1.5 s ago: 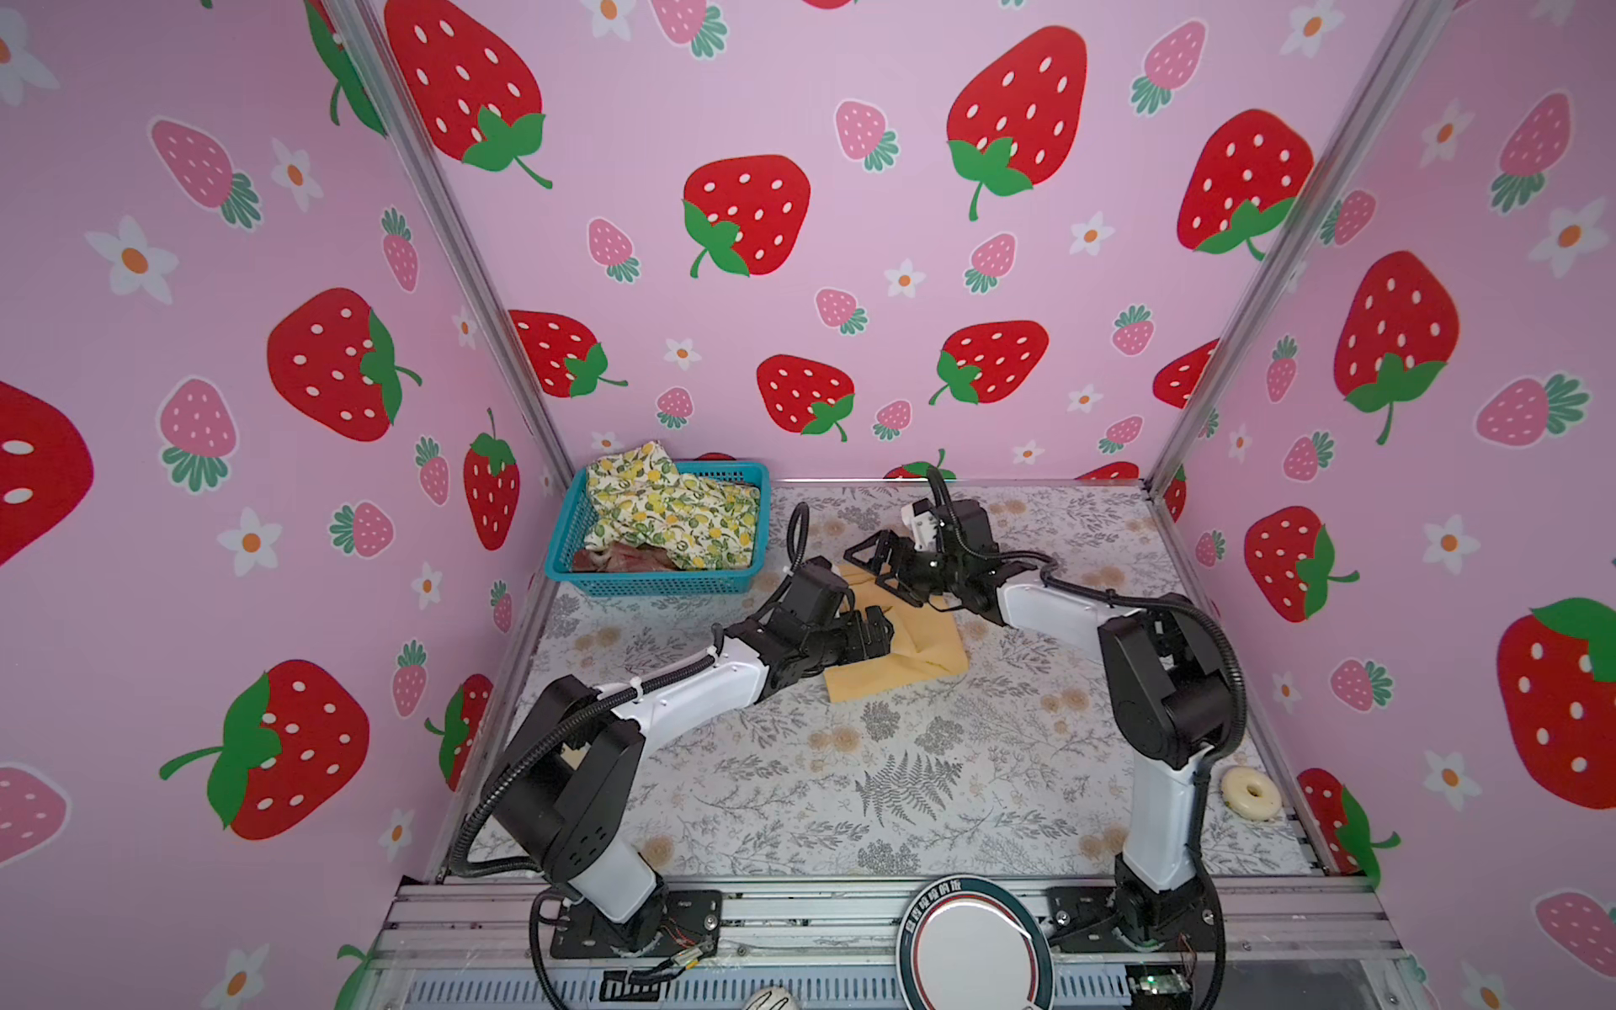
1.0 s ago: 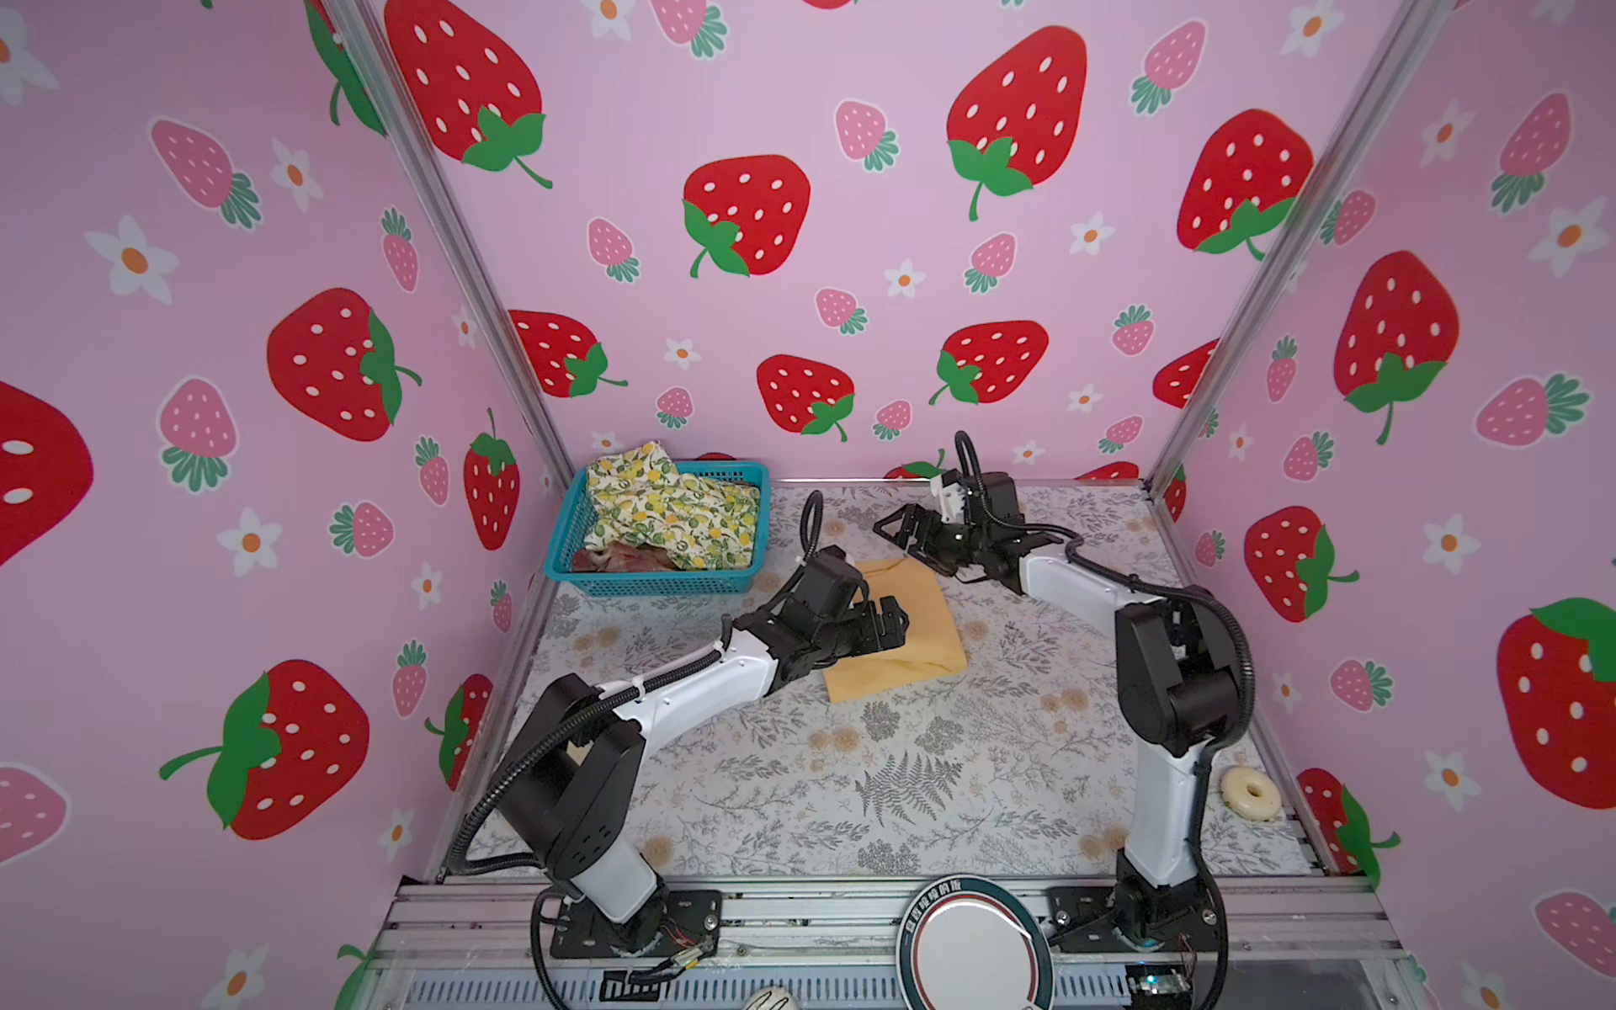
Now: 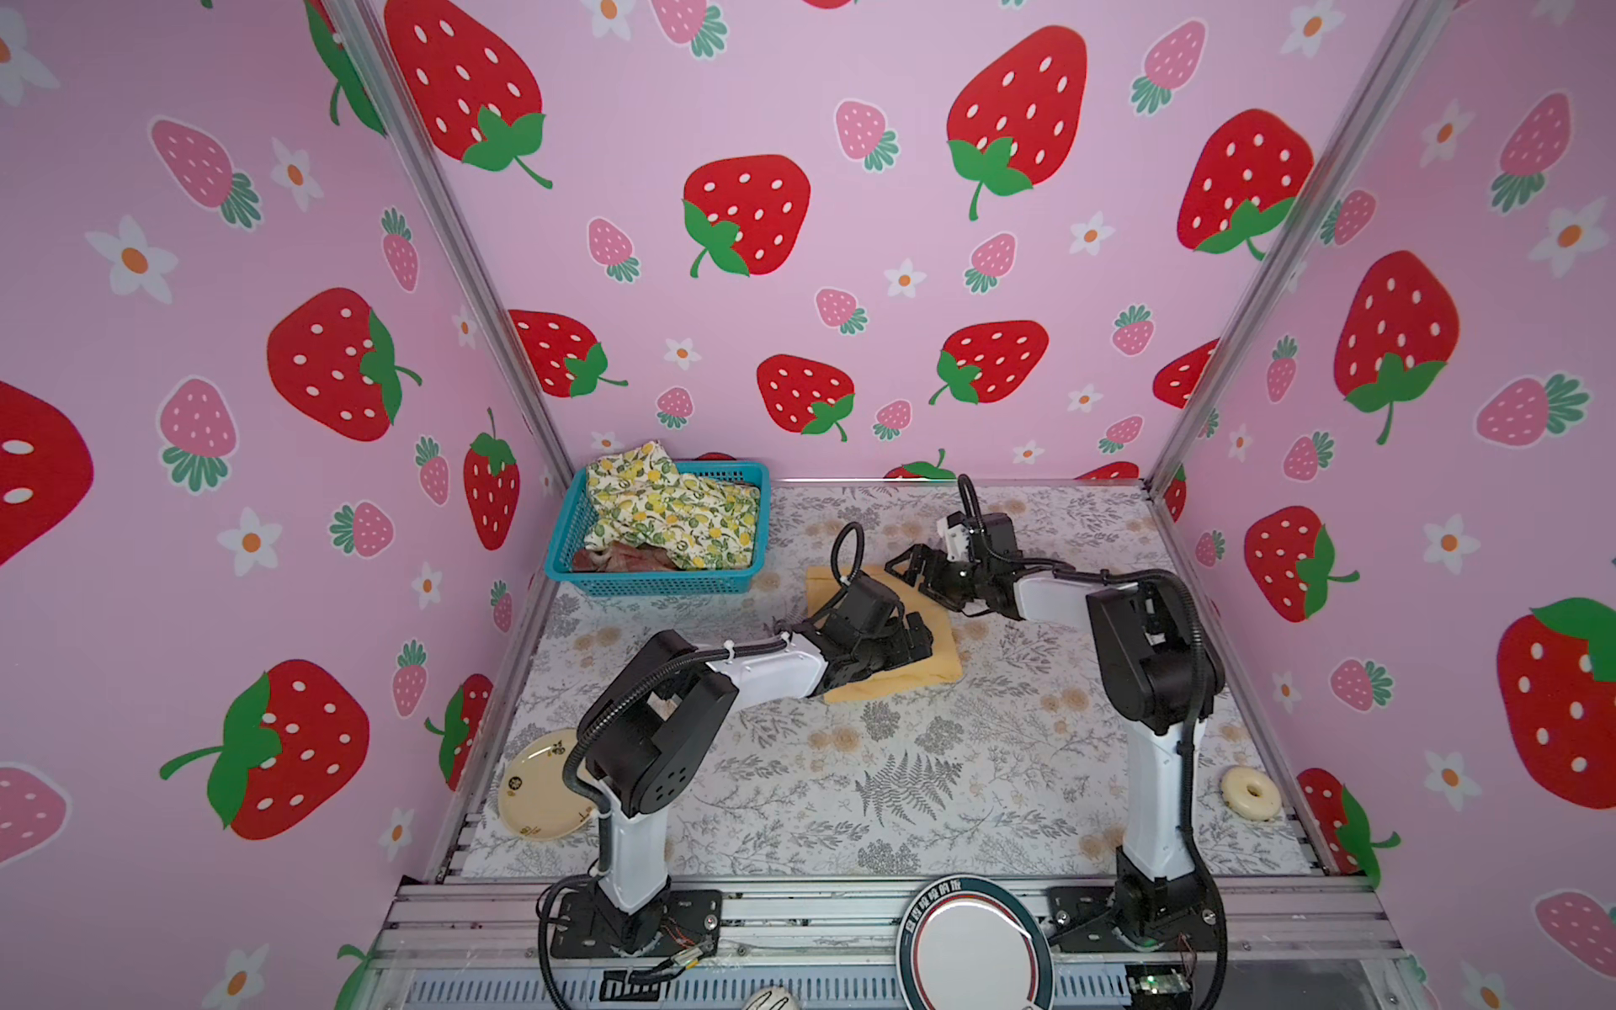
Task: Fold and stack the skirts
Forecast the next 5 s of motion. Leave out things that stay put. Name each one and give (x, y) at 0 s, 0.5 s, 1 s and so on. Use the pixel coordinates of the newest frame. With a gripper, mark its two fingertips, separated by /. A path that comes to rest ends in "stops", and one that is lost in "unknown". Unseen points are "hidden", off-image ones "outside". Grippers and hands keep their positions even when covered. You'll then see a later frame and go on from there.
orange folded skirt: (886, 634) (888, 637) (890, 641) (891, 644) (891, 644) (891, 644) (890, 644) (885, 644) (893, 640) (962, 614) (1019, 567)
robot's left gripper: (887, 649)/(934, 631) (867, 645)/(912, 624) (867, 617)/(911, 598) (867, 607)/(912, 589) (848, 664)/(892, 646) (850, 661)/(893, 643) (844, 661)/(889, 643) (839, 640)/(885, 622) (814, 623)/(862, 605) (791, 616)/(840, 597) (774, 614)/(822, 592)
robot's right gripper: (890, 564)/(919, 586) (920, 619)/(945, 644) (897, 668)/(923, 690) (923, 602)/(965, 611) (938, 627)/(988, 634) (928, 644)/(978, 648) (927, 635)/(970, 639) (928, 635)/(948, 637) (929, 634)/(931, 634) (1019, 596)/(1022, 596) (1065, 545)/(1068, 545)

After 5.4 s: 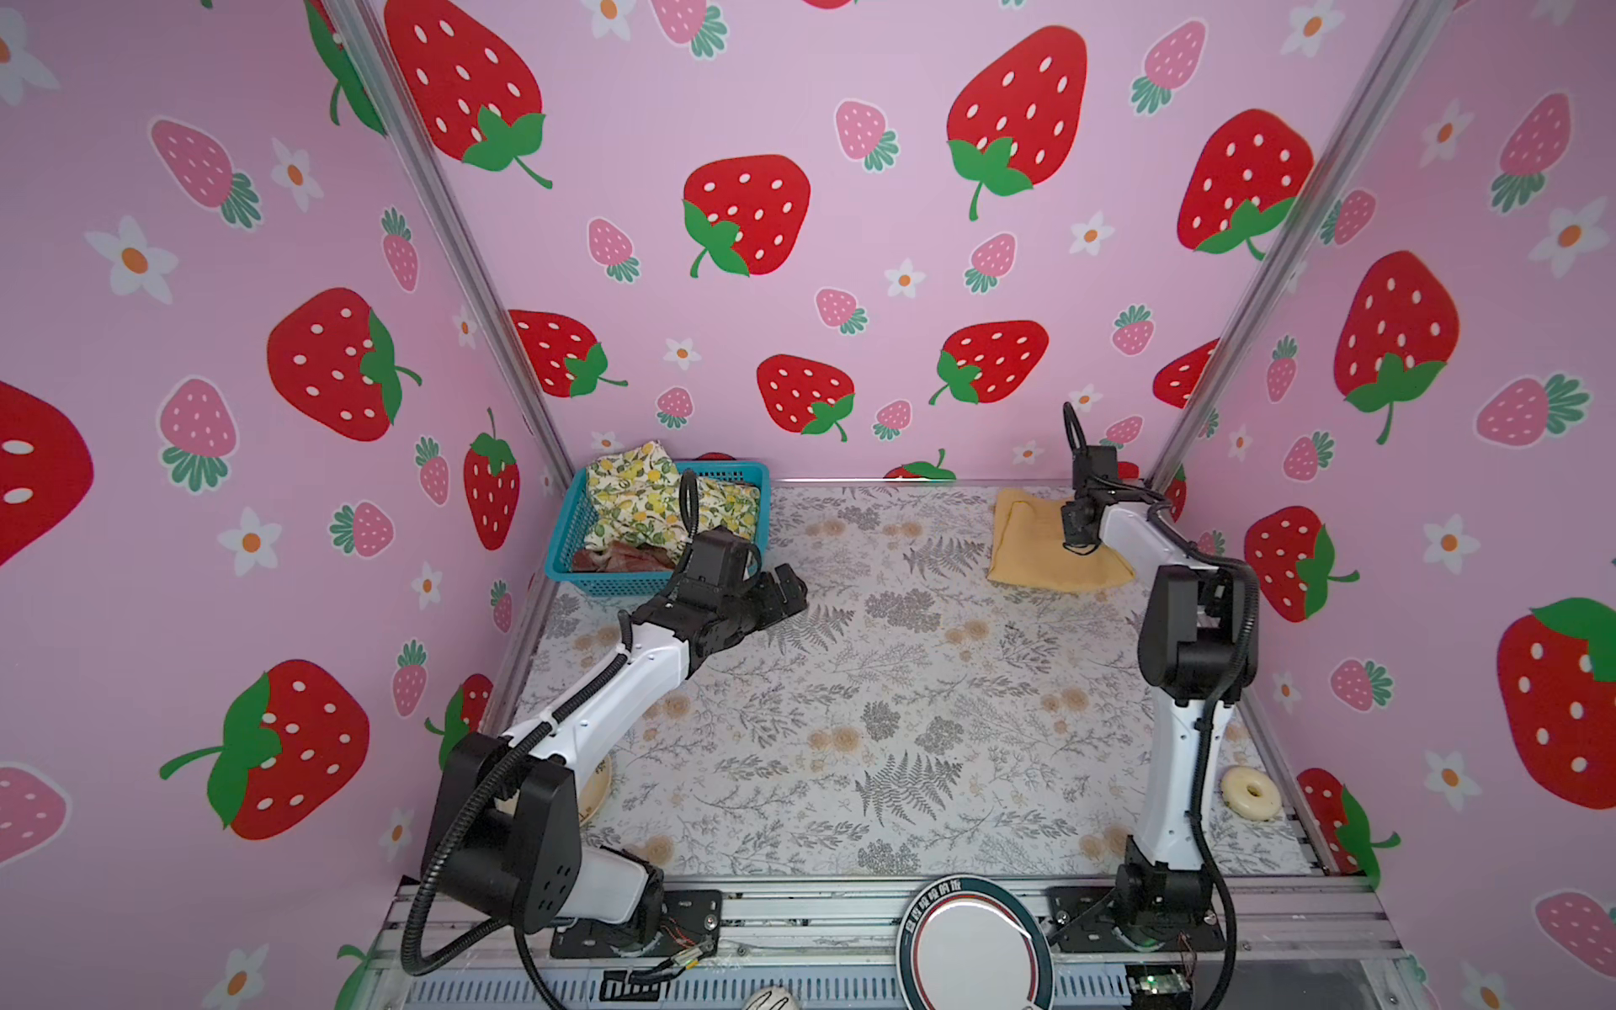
lemon-print skirt: (669, 513) (669, 513) (669, 513) (669, 513) (672, 515) (682, 518) (720, 510) (840, 602) (914, 658) (939, 677) (939, 677)
robot's left gripper: (756, 607)/(804, 583) (721, 567)/(768, 536) (663, 542)/(710, 508) (664, 544)/(706, 515) (689, 542)/(701, 533) (699, 516)/(700, 515) (725, 489)/(726, 488) (868, 561)/(869, 561) (964, 641)/(965, 641) (956, 641)/(1004, 640) (842, 681)/(889, 672)
robot's right gripper: (1100, 518)/(1106, 518) (1063, 503)/(1119, 503) (988, 494)/(1045, 496) (963, 535)/(1016, 536) (962, 551)/(1015, 552) (959, 564)/(1012, 565) (965, 561)/(1018, 562) (991, 563)/(1048, 568) (1028, 578)/(1085, 591) (1028, 590)/(1083, 600) (947, 618)/(1000, 613)

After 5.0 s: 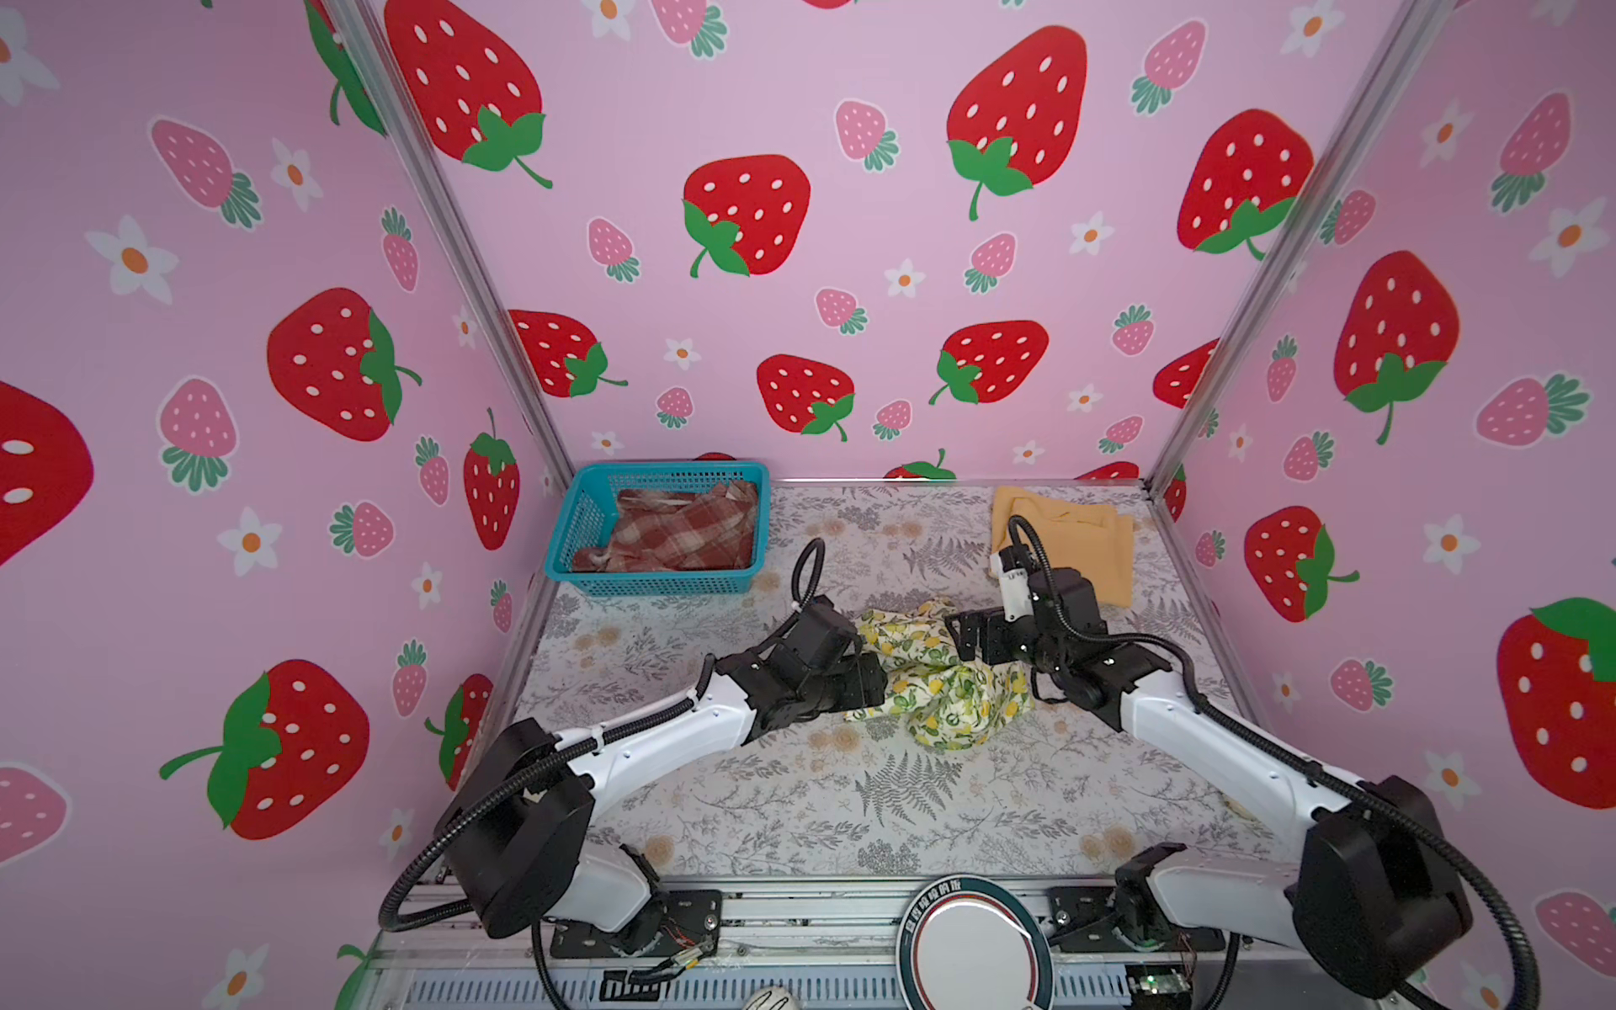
robot's left gripper: (842, 681)/(889, 672) (830, 682)/(876, 670) (848, 605)/(891, 591) (867, 612)/(909, 599) (867, 618)/(908, 606) (845, 607)/(888, 596) (839, 650)/(881, 631) (856, 632)/(894, 608) (869, 632)/(896, 612) (872, 638)/(904, 614) (883, 644)/(916, 617)
robot's right gripper: (947, 618)/(1000, 613) (979, 656)/(1036, 657) (1005, 666)/(1058, 675) (994, 691)/(1040, 699) (1009, 686)/(1018, 687) (1022, 651)/(1024, 651) (1038, 651)/(1040, 651) (1033, 656)/(1035, 656) (1029, 656)/(1031, 656) (1024, 656)/(1025, 656) (1019, 663)/(1020, 663)

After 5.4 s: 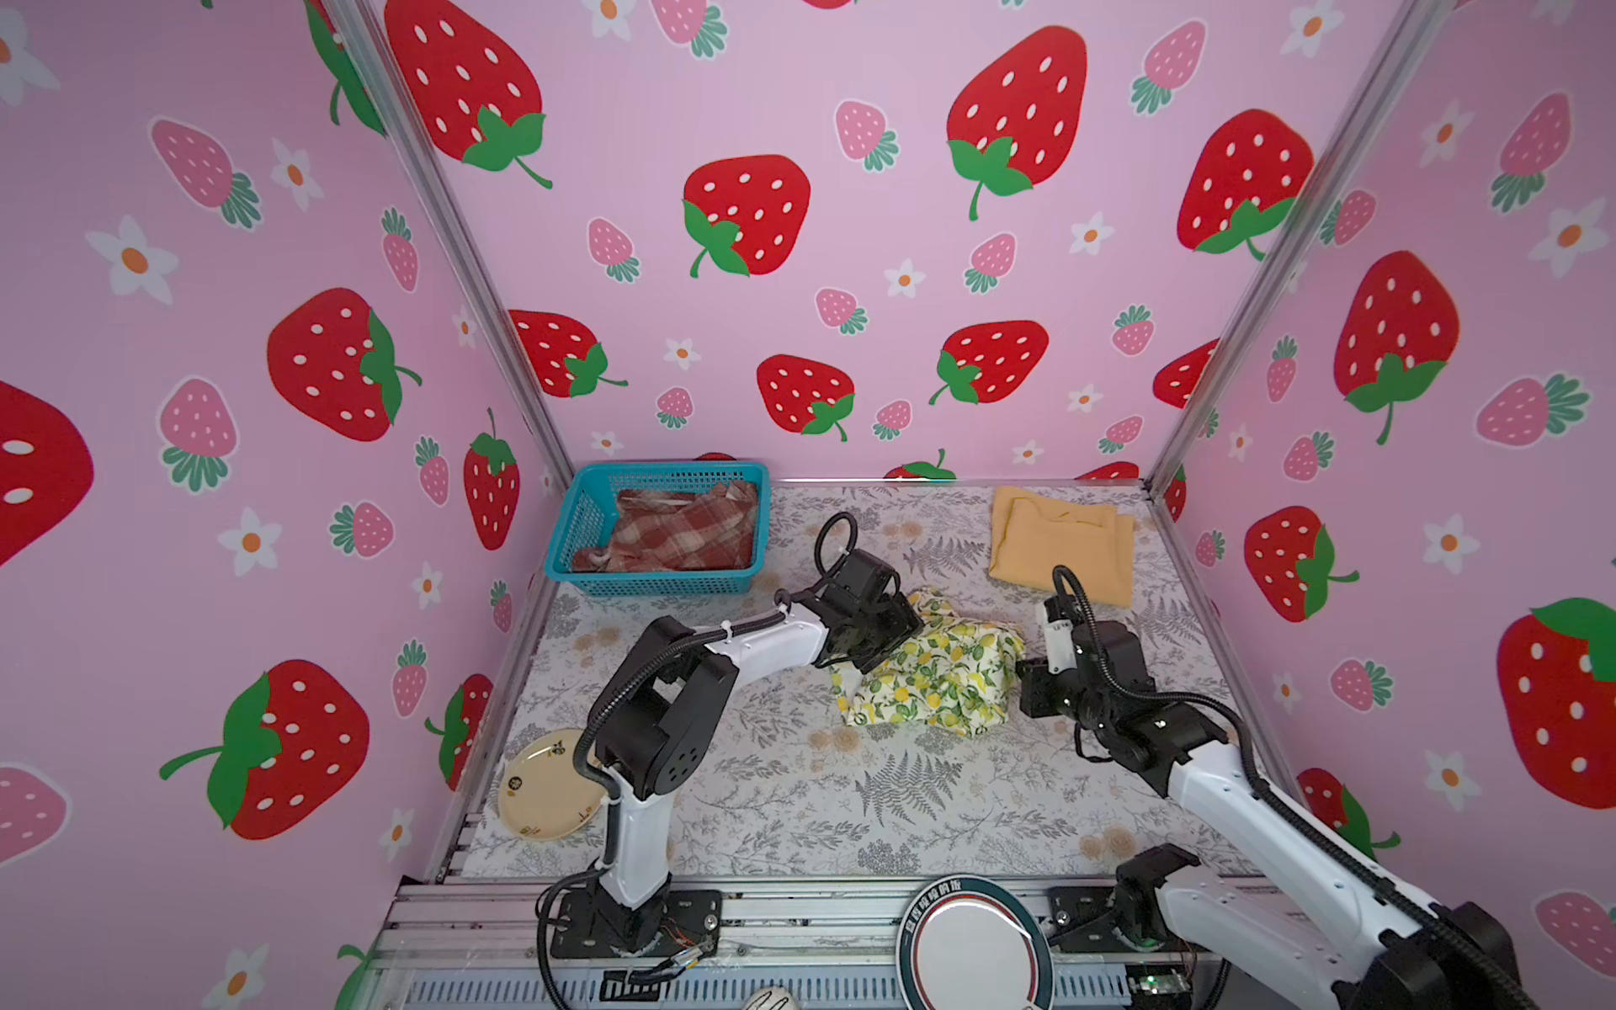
lemon-print skirt: (927, 664) (927, 664) (927, 664) (927, 664) (927, 664) (926, 663) (923, 655) (912, 590) (919, 572) (911, 606) (886, 650)
robot's left gripper: (895, 645)/(926, 618) (907, 629)/(912, 624) (908, 616)/(921, 604) (878, 651)/(913, 612) (871, 639)/(902, 602) (876, 626)/(888, 611) (875, 587)/(876, 587) (865, 456)/(866, 456) (845, 457)/(846, 457) (808, 666)/(809, 666) (776, 671)/(776, 671)
robot's right gripper: (1016, 666)/(1017, 666) (1016, 666)/(1017, 666) (1016, 666)/(1018, 666) (1017, 665)/(1019, 665) (1017, 666)/(1019, 666) (1017, 666)/(1019, 666) (1019, 659)/(1021, 659) (1031, 559)/(1033, 559) (1050, 495)/(1051, 495) (994, 694)/(995, 694) (965, 719)/(987, 720)

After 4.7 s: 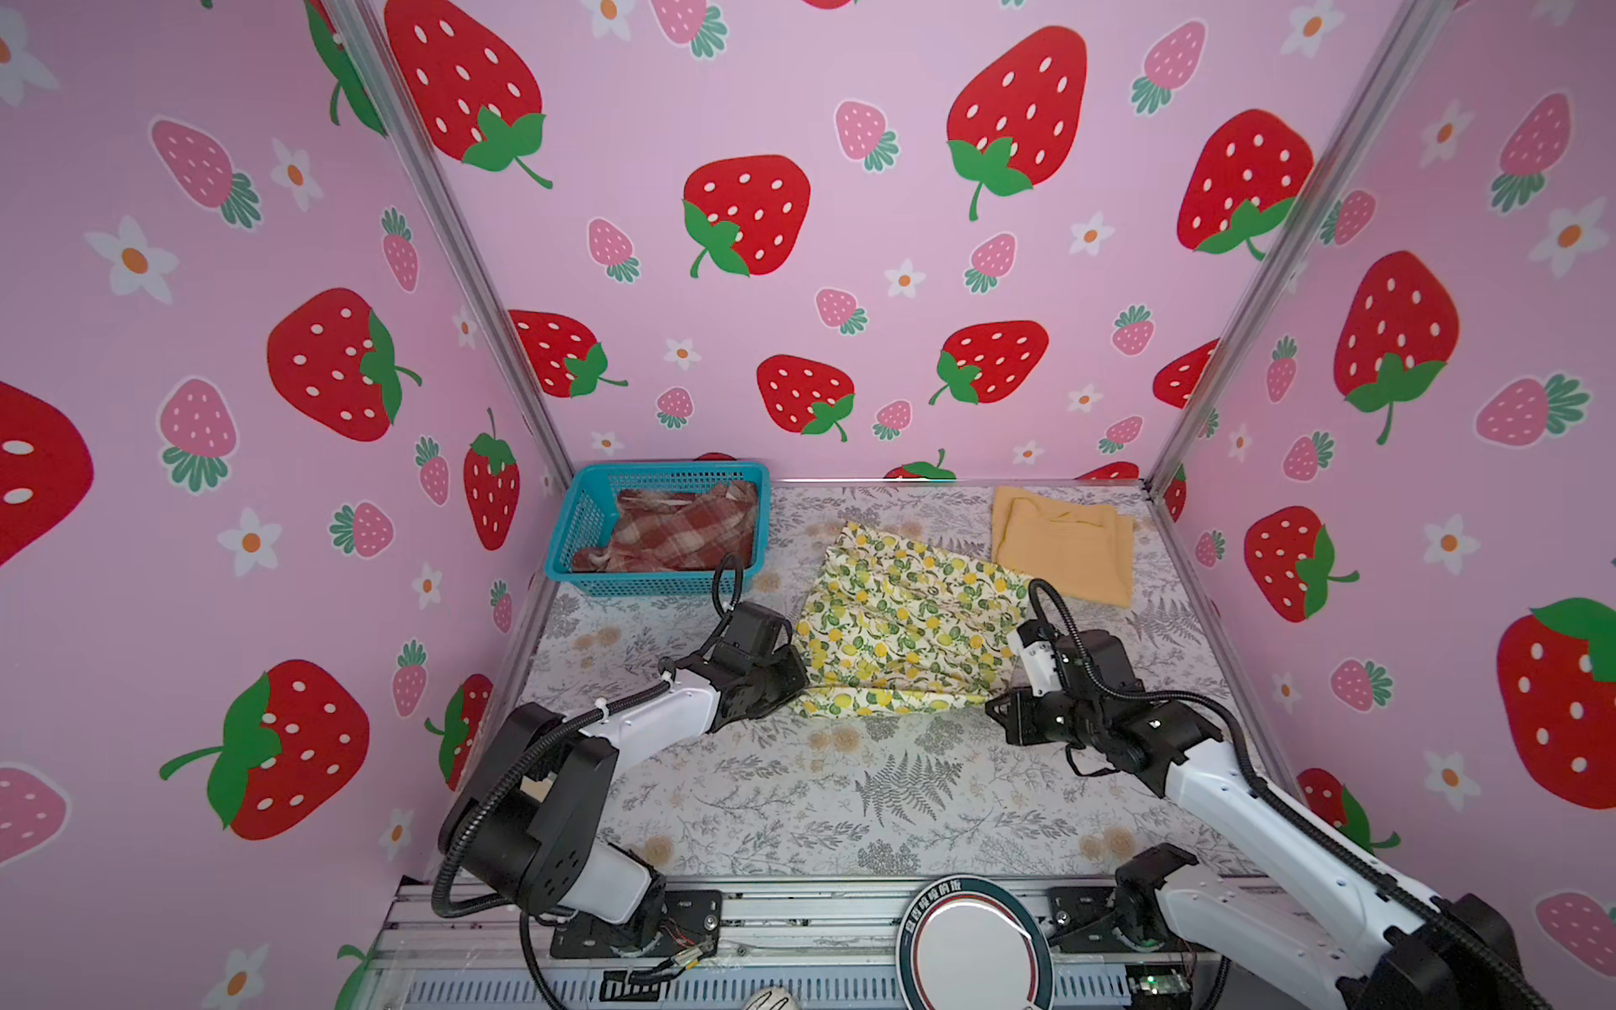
lemon-print skirt: (906, 626) (876, 662) (858, 682) (854, 686) (862, 689) (886, 679) (887, 671) stops
robot's left gripper: (805, 673)/(805, 673) (758, 681)/(761, 679) (718, 709)/(764, 674) (805, 578)/(851, 550) (856, 580)/(901, 556) (878, 576)/(923, 556) (858, 586)/(907, 568) (797, 655)/(846, 633) (767, 698)/(817, 674) (752, 715)/(801, 688) (769, 658)/(817, 631)
robot's right gripper: (987, 707)/(988, 707) (955, 701)/(996, 701) (930, 647)/(980, 649) (947, 609)/(995, 617) (965, 608)/(1011, 619) (987, 621)/(1036, 635) (993, 602)/(1044, 612) (949, 614)/(998, 617) (946, 615)/(995, 619) (955, 598)/(1005, 603) (927, 569)/(972, 575)

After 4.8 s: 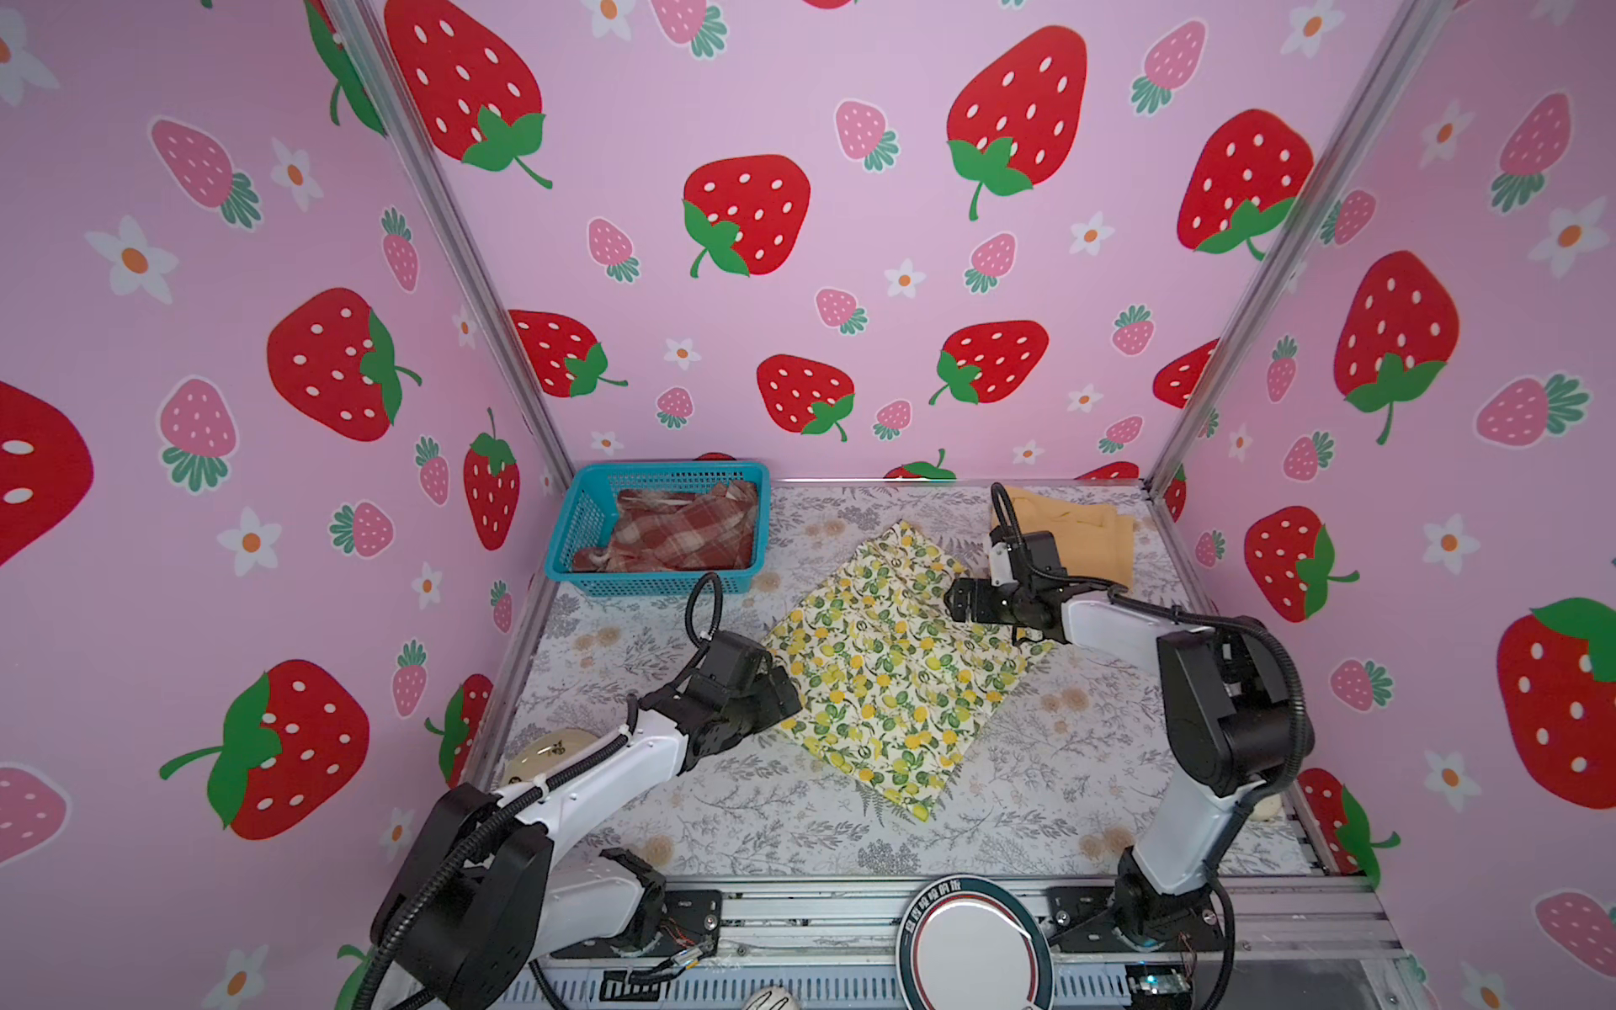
robot's left gripper: (749, 712)/(798, 684) (791, 666)/(837, 640) (772, 699)/(818, 671) (757, 712)/(803, 681) (784, 669)/(830, 641) (777, 693)/(823, 665) (768, 702)/(813, 673) (733, 695)/(779, 661) (725, 710)/(762, 678) (735, 698)/(756, 680) (733, 694)/(744, 685)
robot's right gripper: (946, 592)/(993, 599) (913, 574)/(955, 582) (918, 570)/(961, 577) (923, 569)/(969, 575) (940, 588)/(988, 593) (951, 610)/(1001, 616) (974, 603)/(1024, 611) (947, 593)/(1000, 592) (907, 672)/(959, 653) (879, 705)/(928, 676) (870, 721)/(919, 687)

